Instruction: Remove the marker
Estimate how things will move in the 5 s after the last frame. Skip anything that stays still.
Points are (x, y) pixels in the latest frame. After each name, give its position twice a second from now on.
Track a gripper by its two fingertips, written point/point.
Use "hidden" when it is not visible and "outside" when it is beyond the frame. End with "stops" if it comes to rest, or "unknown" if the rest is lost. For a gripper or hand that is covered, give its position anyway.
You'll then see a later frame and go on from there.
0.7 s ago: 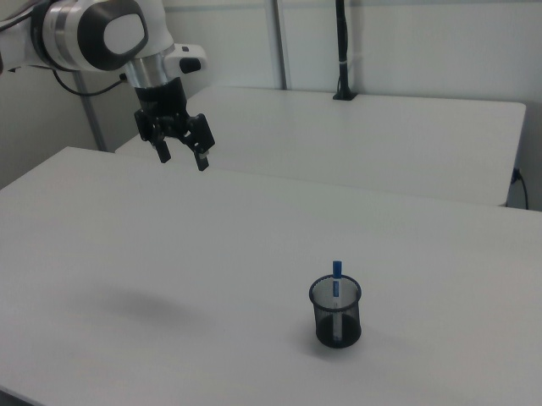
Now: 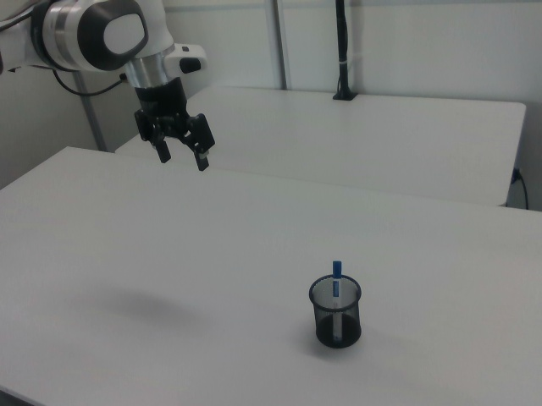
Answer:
blue and white marker: (337, 301) (337, 301) (337, 301) (337, 301) (337, 301) (337, 301) (325, 273) (311, 238) (244, 225) (211, 236) (207, 261)
gripper: (204, 168)/(169, 161) (210, 167)/(174, 162) (253, 179)/(210, 180) (307, 209)/(263, 210) (352, 243)/(310, 242) (358, 267)/(323, 265) (343, 270)/(334, 269) (332, 219)/(323, 217) (255, 172)/(247, 169) (213, 224)/(206, 221) (216, 257)/(209, 255)

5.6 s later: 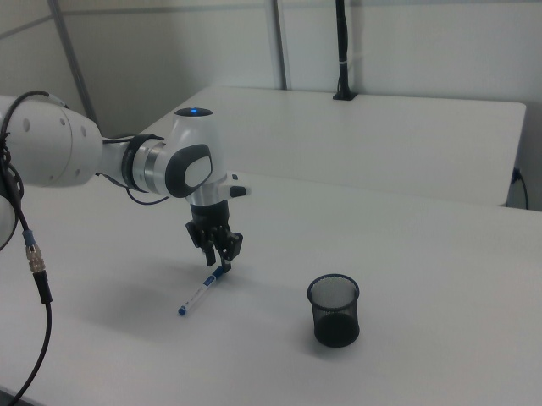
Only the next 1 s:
gripper: (227, 271)/(215, 266) (232, 227)/(202, 217) (195, 177)/(164, 168)

